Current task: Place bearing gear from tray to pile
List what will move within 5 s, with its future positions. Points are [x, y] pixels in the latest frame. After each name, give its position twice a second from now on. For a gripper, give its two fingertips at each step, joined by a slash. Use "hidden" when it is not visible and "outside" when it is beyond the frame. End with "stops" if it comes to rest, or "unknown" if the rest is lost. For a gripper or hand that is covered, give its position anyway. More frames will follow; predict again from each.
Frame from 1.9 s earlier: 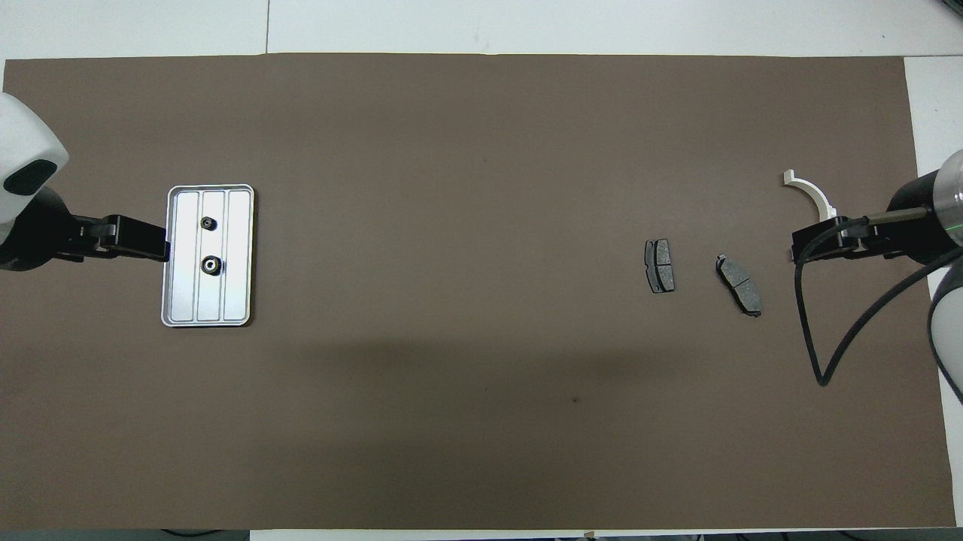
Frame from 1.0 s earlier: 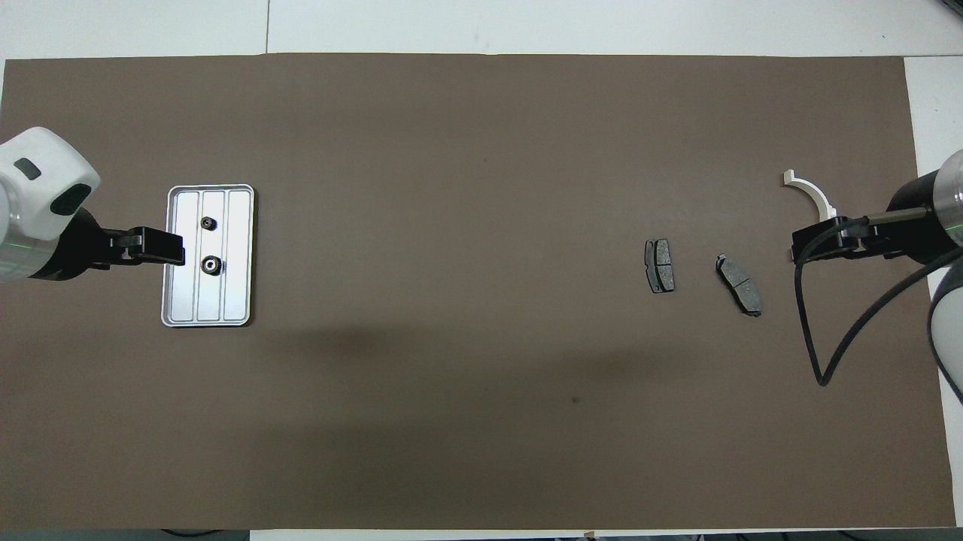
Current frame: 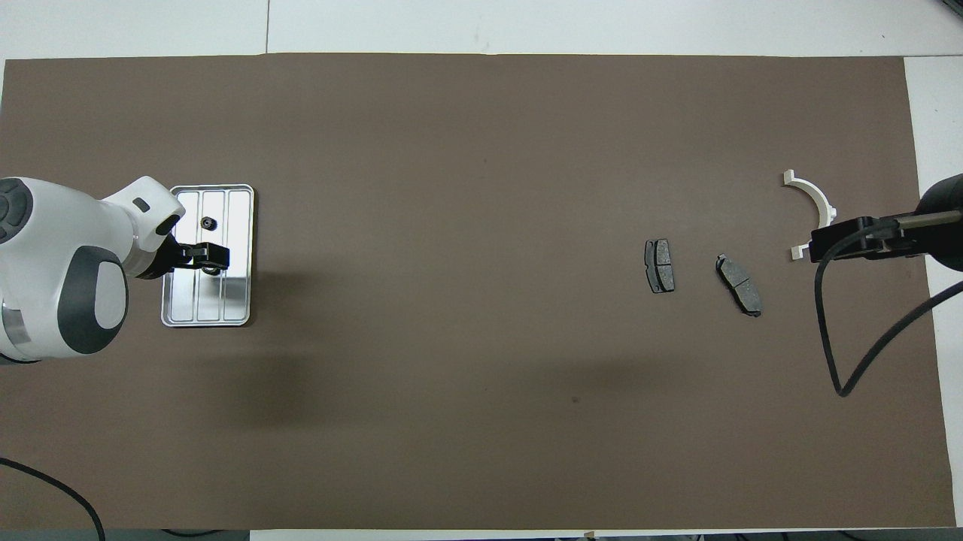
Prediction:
large black bearing gear: [212, 266] [212, 266] [212, 266] [212, 266] [212, 266] [212, 258] [255, 214] [296, 182] hidden hidden hidden
robot's left gripper: [220, 260]/[170, 263] [227, 260]/[179, 262] [227, 260]/[179, 261] [226, 261]/[183, 262] [224, 261]/[188, 262] [219, 263]/[200, 264] [221, 208]/[200, 211] [424, 247]/[401, 254] [438, 270]/[418, 276] [436, 280]/[418, 286] [437, 287]/[419, 293]
robot's right gripper: [905, 247]/[817, 252] [906, 248]/[818, 253] [886, 243]/[802, 247] [827, 239]/[755, 241] [751, 235]/[689, 228] [724, 235]/[666, 225] [718, 237]/[660, 224] stops

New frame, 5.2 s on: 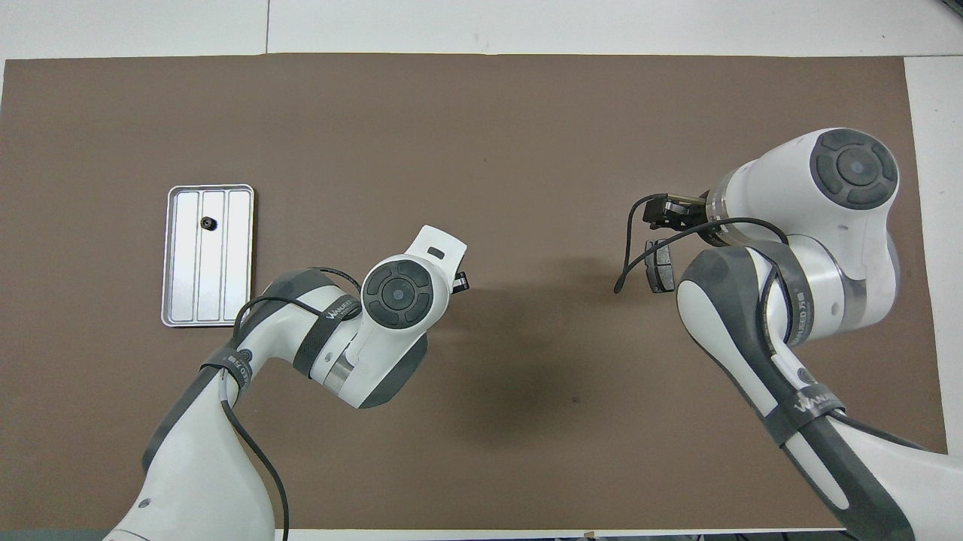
small black bearing gear: [209, 224] hidden hidden [209, 224] [209, 224] [209, 224] [209, 224] [209, 224] [209, 222] [212, 197] [217, 156]
robot's left gripper: [437, 288]/[419, 293] [443, 257]/[391, 275] [235, 176]/[164, 189] [165, 182]/[102, 186] [200, 212]/[145, 215] [211, 215]/[163, 216] [217, 215]/[169, 216] [221, 221]/[175, 221] [213, 221]/[193, 221] [203, 208]/[190, 208] [286, 176]/[270, 180]
robot's right gripper: [712, 238]/[655, 223] [700, 241]/[643, 226] [619, 275]/[566, 248] [507, 315]/[459, 282] [460, 318]/[419, 287] [451, 322]/[413, 293] [435, 304]/[422, 295] [438, 304]/[426, 295] [465, 287]/[452, 278] [598, 212]/[579, 208] [755, 174]/[735, 176]

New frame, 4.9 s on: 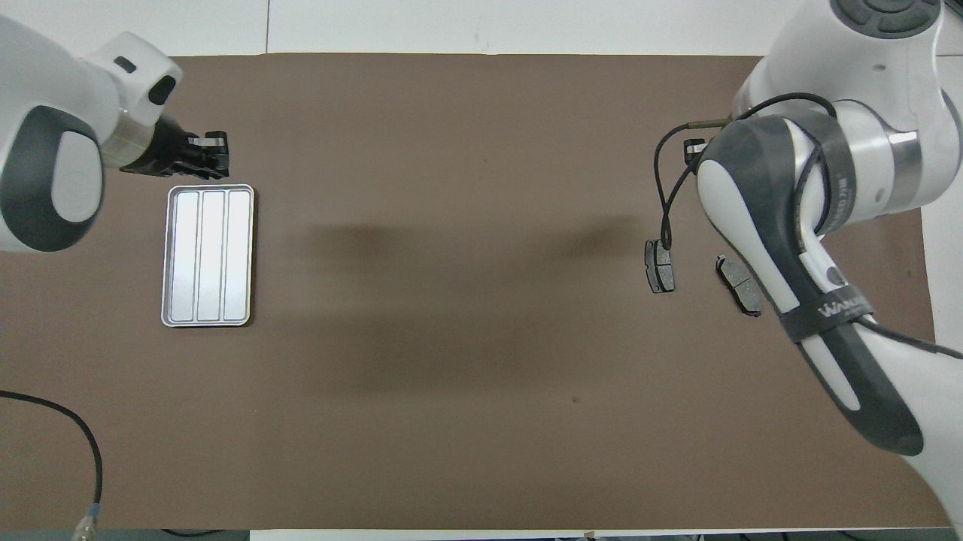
small black bearing gear: [217, 156] hidden hidden hidden hidden [426, 280] [426, 280] hidden hidden hidden hidden
robot's left gripper: [226, 168]/[210, 170] [432, 245]/[417, 250] [427, 269]/[415, 273] [427, 274]/[415, 278] [440, 268]/[403, 279] [346, 193]/[297, 203] [126, 159]/[65, 168] [73, 218]/[2, 226] [125, 220]/[58, 224] [120, 241]/[52, 246] [122, 248]/[54, 253]
robot's right gripper: [730, 176]/[710, 177] [758, 185]/[740, 186] [741, 183]/[725, 184] [737, 183]/[719, 185] [766, 183]/[711, 188] [664, 219]/[603, 206] [520, 279]/[469, 248] [472, 286]/[429, 255] [449, 293]/[407, 263] [444, 289]/[406, 262] [441, 289]/[413, 268]

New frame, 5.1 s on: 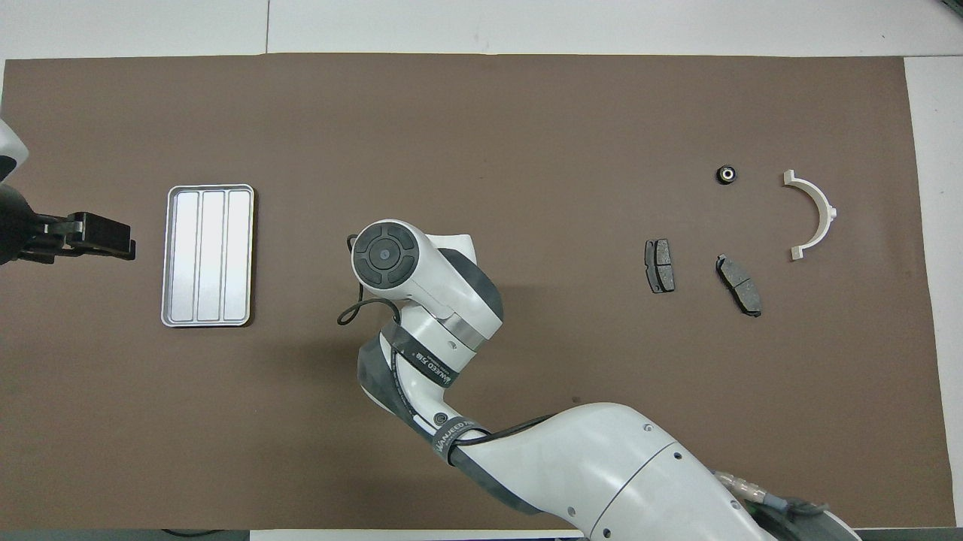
robot's right gripper: [438, 286]/[416, 270] [441, 282]/[431, 274] [588, 198]/[574, 194] [686, 174]/[672, 174] [675, 178]/[663, 178] [683, 178]/[655, 178] [711, 164]/[658, 164] [769, 168]/[706, 166] [875, 253]/[786, 249] [882, 296]/[791, 291] [880, 287]/[789, 282]

